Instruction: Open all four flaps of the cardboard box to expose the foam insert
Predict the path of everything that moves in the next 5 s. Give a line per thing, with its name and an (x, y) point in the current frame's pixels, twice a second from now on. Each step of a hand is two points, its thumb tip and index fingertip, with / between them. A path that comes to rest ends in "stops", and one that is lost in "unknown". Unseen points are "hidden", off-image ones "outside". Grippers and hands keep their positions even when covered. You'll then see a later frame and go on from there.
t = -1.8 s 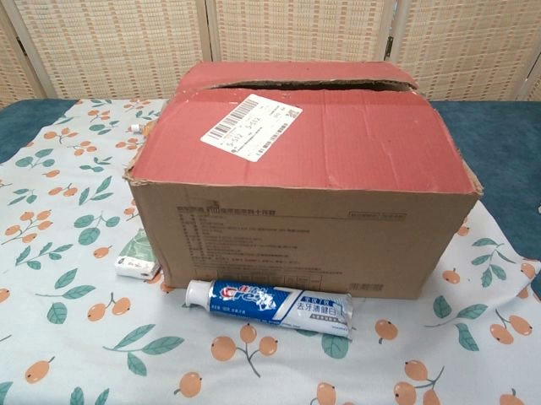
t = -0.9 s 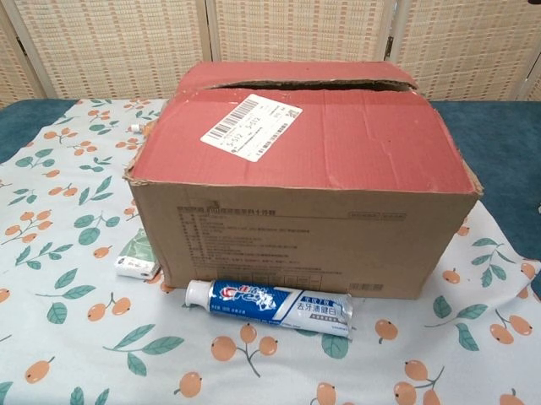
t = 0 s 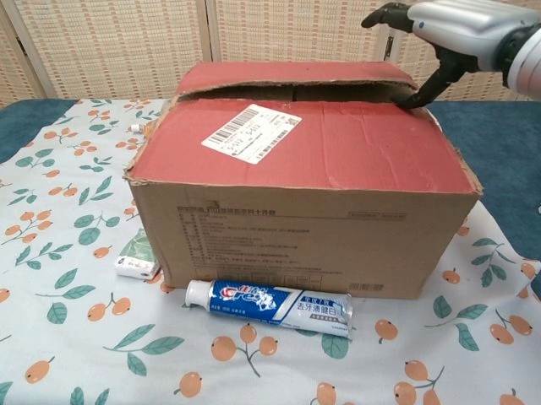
right robot hand: (393, 100)/(363, 24) (380, 50)/(358, 10) (370, 13)/(355, 0) outside (423, 24)/(397, 0) (430, 33)/(397, 4) (425, 31)/(385, 16) (417, 56)/(371, 40) (420, 57)/(373, 43) (455, 23)/(389, 10) outside

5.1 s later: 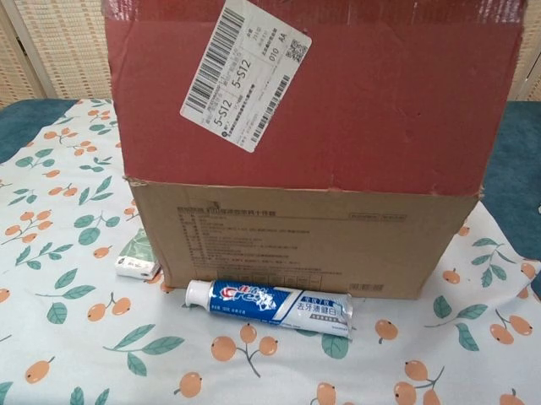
right robot hand: outside outside (461, 37)/(436, 30) (328, 65)/(349, 60) (266, 100)/(294, 95) (266, 107)/(287, 103) (273, 102)/(291, 101) (303, 55)/(326, 63) (333, 3)/(359, 23) outside outside

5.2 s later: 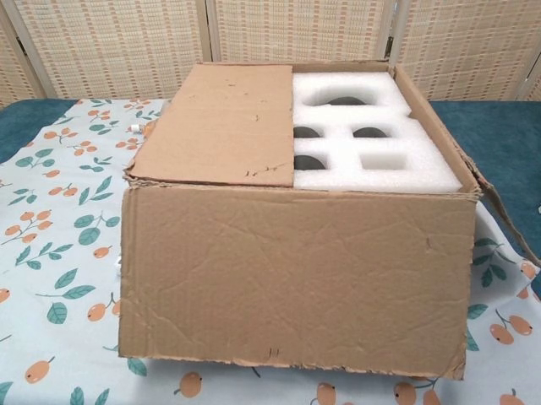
left robot hand: outside (2, 31)/(68, 81) (164, 37)/(196, 92) (271, 50)/(284, 103) (308, 75)/(312, 123) (312, 88)/(307, 134) (302, 86)/(295, 128) (292, 76)/(291, 114) (285, 40)/(286, 78) (265, 10)/(266, 37) outside

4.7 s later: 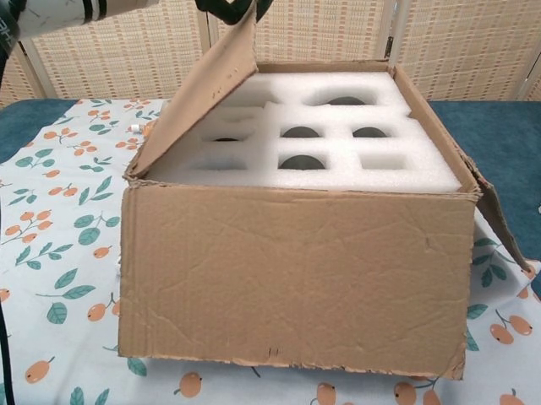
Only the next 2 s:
cardboard box with red flaps: (302, 175) (302, 174) (289, 170) (281, 169) (280, 169)

